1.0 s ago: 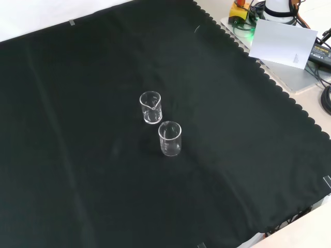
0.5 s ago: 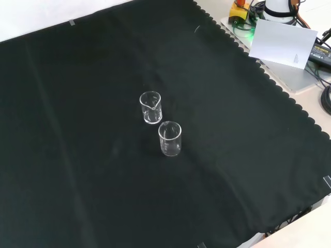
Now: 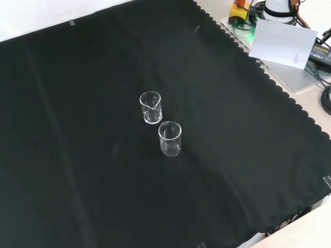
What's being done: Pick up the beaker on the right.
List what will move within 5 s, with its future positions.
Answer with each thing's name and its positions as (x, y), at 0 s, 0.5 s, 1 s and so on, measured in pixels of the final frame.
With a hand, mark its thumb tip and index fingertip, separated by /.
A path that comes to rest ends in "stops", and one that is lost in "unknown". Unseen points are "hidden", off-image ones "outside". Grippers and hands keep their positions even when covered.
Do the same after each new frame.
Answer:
white robot hand: outside outside (169, 11)/(129, 0) (165, 32)/(127, 23) (165, 47)/(128, 44) (166, 58)/(129, 58) (168, 69)/(131, 71) (171, 82)/(134, 86) (168, 86)/(129, 90) (165, 90)/(127, 95) (165, 94)/(128, 100)

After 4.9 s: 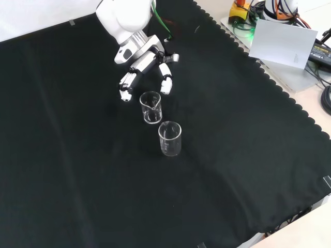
short clear glass beaker: (151, 107) (151, 107) (151, 107) (151, 108) (152, 108) (154, 109) (154, 110) (155, 108) (157, 103) (156, 94) (157, 83)
white robot hand: (165, 92)/(128, 99) (167, 98)/(129, 104) (166, 101)/(131, 107) (166, 102)/(133, 107) (167, 104)/(136, 109) (167, 106)/(140, 111) (167, 109)/(142, 113) (167, 112)/(145, 116) (169, 110)/(149, 115) (168, 102)/(147, 105) (170, 93)/(147, 95)

